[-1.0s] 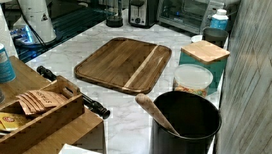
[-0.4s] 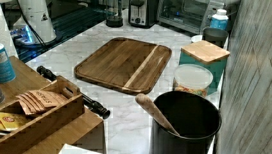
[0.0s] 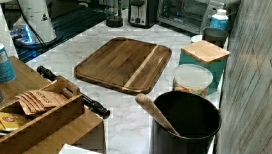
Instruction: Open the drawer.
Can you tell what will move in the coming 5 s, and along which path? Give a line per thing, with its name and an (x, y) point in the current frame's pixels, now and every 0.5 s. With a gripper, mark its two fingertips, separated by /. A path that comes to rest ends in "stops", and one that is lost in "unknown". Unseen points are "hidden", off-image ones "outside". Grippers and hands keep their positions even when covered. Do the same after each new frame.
black two-finger gripper: outside outside outside outside (68, 77)/(98, 71) (67, 81)/(98, 76) (65, 86)/(97, 83) (65, 88)/(98, 86) (63, 91)/(97, 89) (61, 94)/(94, 94) (67, 93)/(98, 93)

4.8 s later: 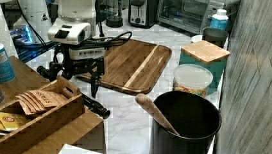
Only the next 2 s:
wooden drawer with black handle: (62, 104) (69, 100) (76, 95) (85, 88) (91, 84)
black two-finger gripper: (62, 97)/(94, 97) (74, 88)/(104, 87) (86, 79)/(114, 77) (102, 69)/(127, 68) (112, 63)/(136, 63)

